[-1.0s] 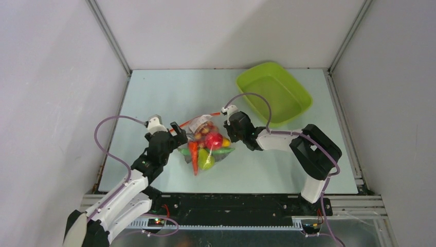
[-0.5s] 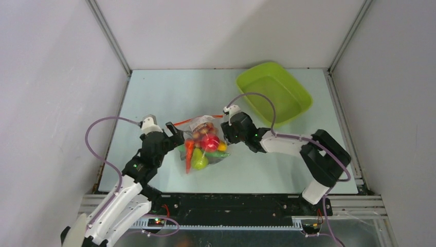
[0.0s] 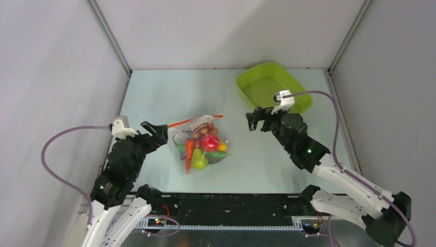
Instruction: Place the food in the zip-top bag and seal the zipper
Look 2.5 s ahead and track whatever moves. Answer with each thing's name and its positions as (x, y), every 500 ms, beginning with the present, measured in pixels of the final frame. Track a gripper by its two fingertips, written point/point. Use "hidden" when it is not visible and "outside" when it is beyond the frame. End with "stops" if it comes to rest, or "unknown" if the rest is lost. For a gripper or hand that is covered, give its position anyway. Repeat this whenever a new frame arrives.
left gripper: (142, 123)/(166, 126) (137, 129)/(161, 131) (135, 132)/(159, 134) (135, 132)/(161, 134) (138, 131)/(164, 135) (140, 131)/(165, 135)
right gripper: (247, 115)/(251, 130) (263, 115)/(264, 132) (275, 116)/(272, 134) (276, 118)/(274, 136) stops

